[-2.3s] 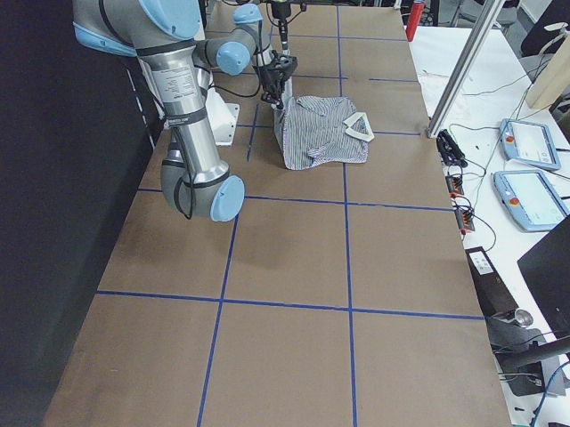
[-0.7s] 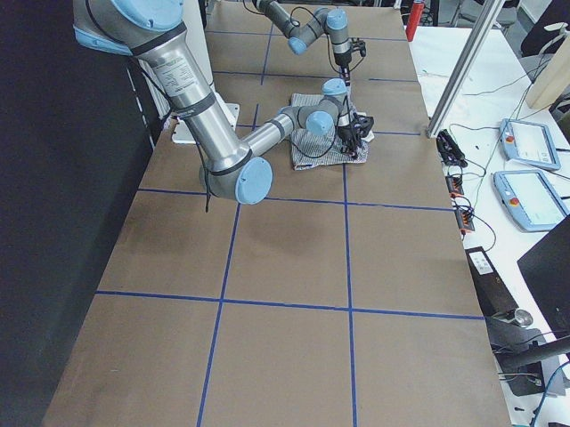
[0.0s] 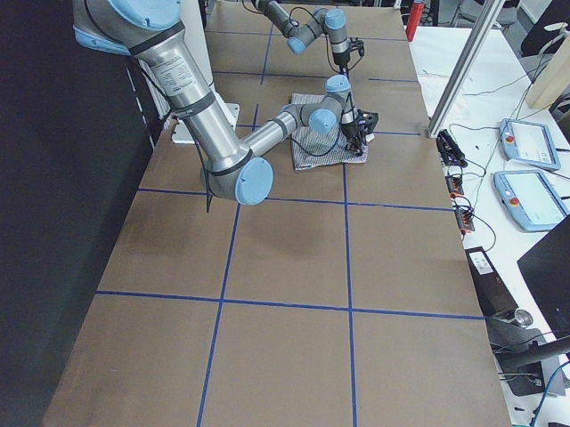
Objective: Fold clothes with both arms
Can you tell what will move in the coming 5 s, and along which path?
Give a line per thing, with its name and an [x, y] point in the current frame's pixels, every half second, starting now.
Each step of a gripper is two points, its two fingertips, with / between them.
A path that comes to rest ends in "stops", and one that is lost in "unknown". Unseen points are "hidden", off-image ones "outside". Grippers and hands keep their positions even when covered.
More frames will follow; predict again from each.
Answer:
robot's left gripper: [346, 88]/[346, 88] [345, 83]/[345, 83] [339, 76]/[339, 76] [338, 77]/[338, 77] [339, 83]/[339, 83] [335, 88]/[335, 88] [335, 86]/[335, 89] [325, 73]/[322, 82] [301, 81]/[300, 88] [297, 95]/[297, 99] [296, 98]/[296, 102]
robot's right gripper: [360, 154]/[360, 155] [360, 144]/[360, 144] [356, 135]/[355, 136] [355, 140]/[355, 140] [359, 156]/[359, 156] [355, 159]/[355, 159] [357, 154]/[354, 161] [356, 149]/[355, 167] stops

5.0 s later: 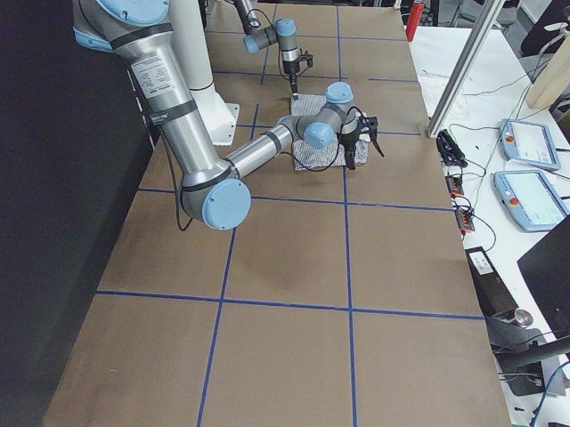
striped polo shirt: [329, 132] [331, 124] [334, 117] [337, 110] [348, 105] [357, 101] [357, 102] [358, 103] [358, 103] [357, 104] [350, 115]
robot's left gripper: [296, 98]/[296, 102] [295, 100]/[295, 101] [311, 91]/[311, 91] [359, 76]/[359, 76] [389, 75]/[389, 76] [387, 60]/[385, 69] stops
robot's right gripper: [354, 151]/[353, 169] [354, 150]/[353, 169] [354, 151]/[353, 169] [354, 150]/[353, 168] [353, 147]/[352, 166] [365, 130]/[360, 146] [368, 122]/[364, 131] [362, 121]/[358, 130] [359, 125]/[354, 133] [356, 128]/[355, 129] [346, 136]/[346, 137]

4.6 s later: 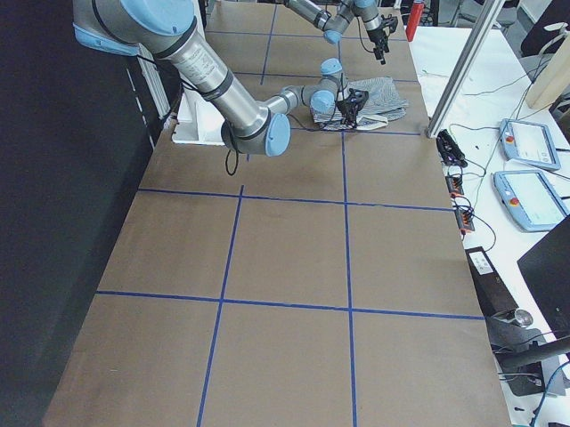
striped polo shirt: [357, 104] [348, 118] [341, 128] [339, 130] stops
robot's right gripper: [355, 128]/[355, 128] [342, 140]/[342, 141] [322, 154]/[322, 155] [319, 153]/[316, 161] [307, 133]/[304, 147] [291, 123]/[291, 135] [285, 127]/[287, 134] [283, 132]/[286, 137] stops

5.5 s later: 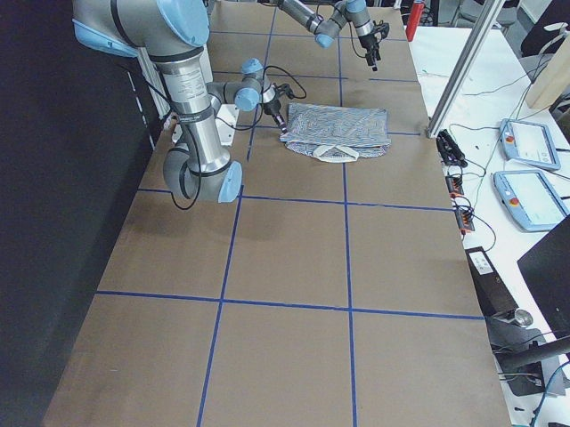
robot's right gripper: [286, 133]/[286, 134] [286, 139]/[286, 139] [281, 150]/[281, 150] [278, 144]/[281, 150] [287, 136]/[291, 146] [294, 141]/[297, 147] [301, 142]/[303, 146] [302, 142]/[304, 146] [300, 144]/[302, 148] stops

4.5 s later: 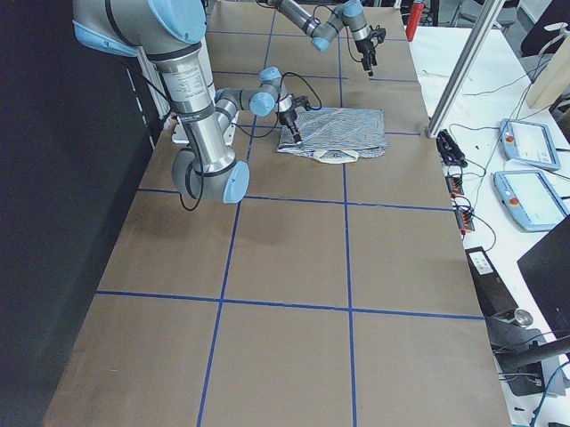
robot's right gripper: [299, 144]/[301, 148] [298, 145]/[300, 149] [299, 147]/[301, 150] [301, 151]/[302, 154] [298, 159]/[300, 162] [300, 152]/[302, 156] [315, 138]/[317, 142] [320, 140]/[322, 145] [324, 145]/[326, 150] [330, 158]/[333, 163] [337, 167]/[341, 171]

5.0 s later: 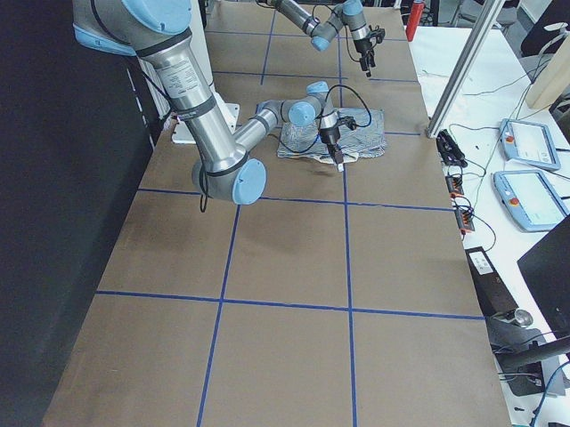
striped polo shirt: [333, 134] [333, 134] [333, 134] [333, 134] [333, 134] [336, 139] [339, 143] [342, 146] stops
robot's left gripper: [373, 70]/[369, 79] [373, 70]/[369, 79] [372, 71]/[368, 80] [372, 71]/[367, 79] [371, 71]/[367, 79] [371, 71]/[367, 80] [372, 71]/[367, 79] [372, 71]/[367, 79] [372, 70]/[368, 79] [364, 71]/[360, 77] [332, 86]/[331, 88]
robot's right gripper: [337, 166]/[341, 171] [346, 147]/[350, 153] [349, 145]/[353, 149] [348, 148]/[353, 153] [348, 147]/[353, 151] [354, 152]/[358, 157] [367, 169]/[372, 173] [374, 174]/[380, 179] [379, 177]/[385, 184] [366, 155]/[371, 169] [334, 135]/[330, 153]

